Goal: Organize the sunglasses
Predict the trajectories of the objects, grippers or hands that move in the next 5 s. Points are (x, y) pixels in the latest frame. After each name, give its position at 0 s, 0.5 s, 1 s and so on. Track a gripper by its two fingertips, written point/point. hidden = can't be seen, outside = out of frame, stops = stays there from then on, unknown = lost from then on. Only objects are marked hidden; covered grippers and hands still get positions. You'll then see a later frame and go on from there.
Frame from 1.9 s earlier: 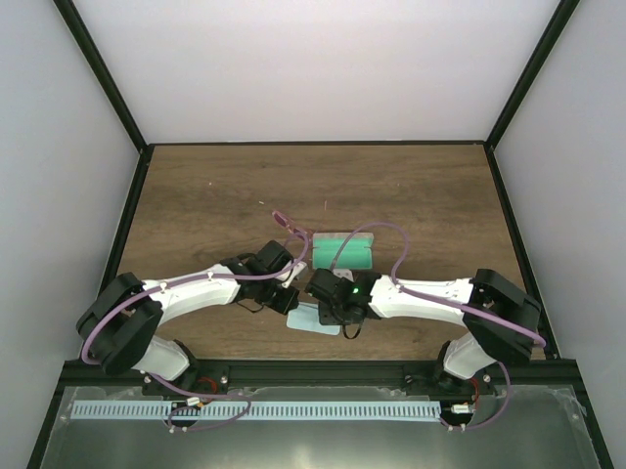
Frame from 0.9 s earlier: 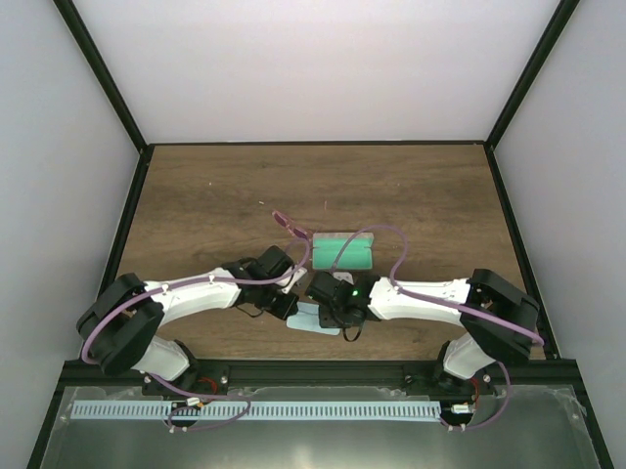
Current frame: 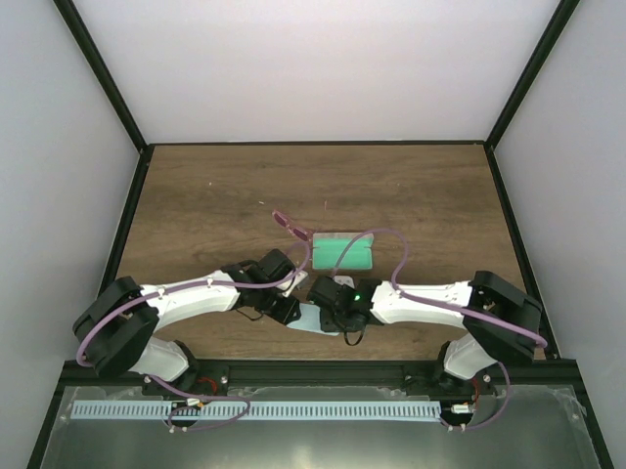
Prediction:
light blue cleaning cloth: (314, 319) (314, 319) (314, 319) (314, 319) (314, 318) (313, 318) (313, 316) (318, 305) (326, 286) (332, 270) (334, 261)
left gripper: (296, 319)/(300, 314) (295, 319)/(299, 314) (294, 319)/(298, 314) (293, 320)/(297, 315) (294, 318)/(298, 313) (295, 316)/(298, 312) (296, 313)/(299, 309) (304, 303)/(307, 299) (316, 286)/(319, 282) (321, 271)/(324, 267) (321, 263)/(324, 259)
right gripper: (323, 327)/(331, 324) (323, 327)/(330, 324) (323, 327)/(329, 324) (323, 326)/(329, 324) (322, 326)/(328, 324) (322, 326)/(327, 324) (321, 324)/(326, 322) (324, 314)/(329, 312) (333, 293)/(338, 291) (342, 272)/(347, 270) (342, 260)/(347, 258)

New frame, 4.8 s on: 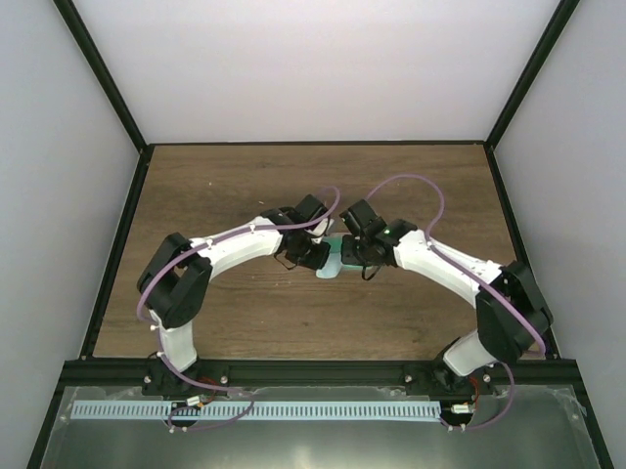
left gripper: (322, 265)/(325, 261) (321, 260)/(324, 257) (322, 256)/(325, 253) (322, 257)/(325, 253) (322, 257)/(325, 253) (322, 258)/(325, 254) (322, 259)/(326, 254) (323, 261)/(329, 255) (328, 261)/(333, 255) stops

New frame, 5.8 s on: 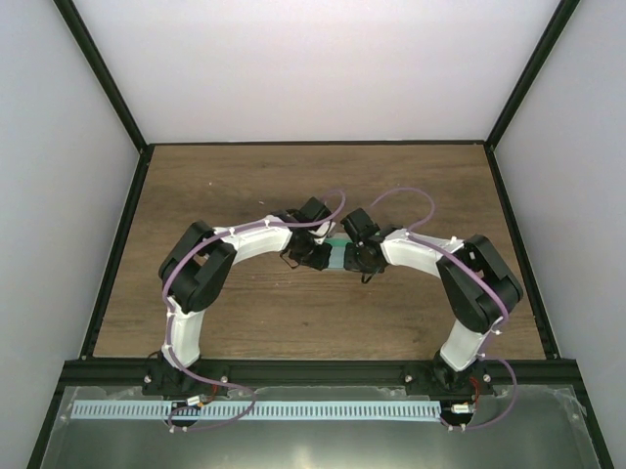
pink sunglasses: hidden hidden (292, 224) (292, 224) (290, 223) (272, 228) (263, 255) (262, 263) stops
left gripper: (322, 268)/(329, 262) (321, 267)/(328, 261) (316, 238)/(323, 224) (297, 226)/(305, 218) (283, 226)/(290, 223) (265, 232)/(270, 230) (256, 255)/(261, 252) (255, 261)/(260, 258) stops
right gripper: (346, 268)/(354, 267) (351, 260)/(359, 261) (345, 234)/(352, 239) (347, 241)/(353, 246) (349, 247)/(356, 252) (348, 248)/(355, 253) (302, 258)/(310, 262) (281, 255)/(289, 260) (272, 255)/(281, 260) (274, 258)/(282, 263) (273, 261)/(281, 266)

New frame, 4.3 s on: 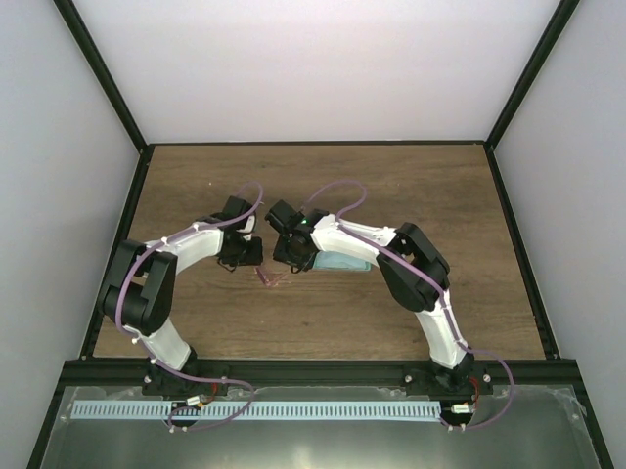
light blue cleaning cloth: (340, 257) (341, 250) (342, 243) (343, 237) stops
green-lined glasses case: (340, 251) (339, 244) (338, 238) (336, 232) stops
right gripper: (274, 257)/(283, 262) (273, 260)/(282, 265) (272, 262)/(281, 268) (271, 264)/(280, 270) (270, 263)/(279, 270) (276, 272)/(287, 280) (271, 270)/(281, 276) (267, 268)/(276, 273) (266, 270)/(275, 274) (276, 264)/(285, 269) (275, 262)/(284, 267)

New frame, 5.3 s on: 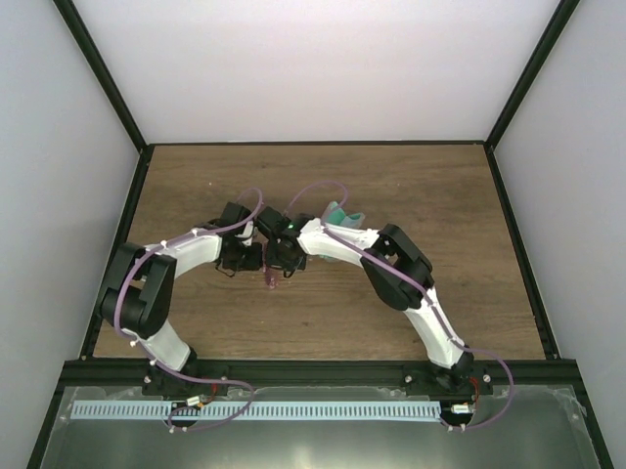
left gripper: (258, 269)/(262, 259) (259, 269)/(263, 259) (260, 270)/(266, 262) (265, 280)/(275, 278) (270, 278)/(280, 275) (281, 274)/(287, 265) (291, 270)/(294, 255) (290, 272)/(299, 265) (286, 276)/(299, 276) (279, 279)/(293, 279) (281, 279)/(293, 279)
right gripper: (267, 263)/(276, 268) (267, 265)/(275, 269) (284, 256)/(293, 261) (310, 261)/(319, 266) (318, 269)/(328, 275) (317, 269)/(327, 275) (317, 269)/(327, 275) (320, 264)/(329, 268) stops

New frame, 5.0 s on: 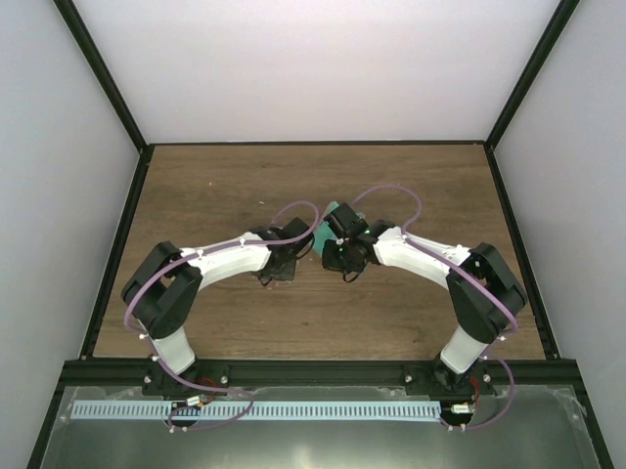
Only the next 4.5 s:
green-lined glasses case: (338, 233) (338, 233) (338, 233) (338, 234) (345, 234) (352, 234) stops
pink sunglasses: (279, 270) (297, 270) (299, 274) (296, 275) (295, 275) (295, 275) (295, 275) (294, 275) (292, 275) (308, 264)
left gripper: (281, 279)/(293, 278) (294, 279)/(301, 274) (299, 278)/(304, 271) (297, 271)/(300, 262) (297, 264)/(299, 255) (298, 265)/(300, 257) (295, 275)/(297, 265) (286, 285)/(290, 276) (286, 287)/(290, 279) (299, 279)/(302, 273)
right gripper: (324, 266)/(333, 270) (330, 257)/(338, 261) (339, 245)/(346, 250) (343, 232)/(350, 237) (345, 236)/(353, 242) (347, 242)/(355, 247) (353, 242)/(361, 247) (361, 246)/(368, 252) (365, 254)/(371, 260) (357, 251)/(362, 258)

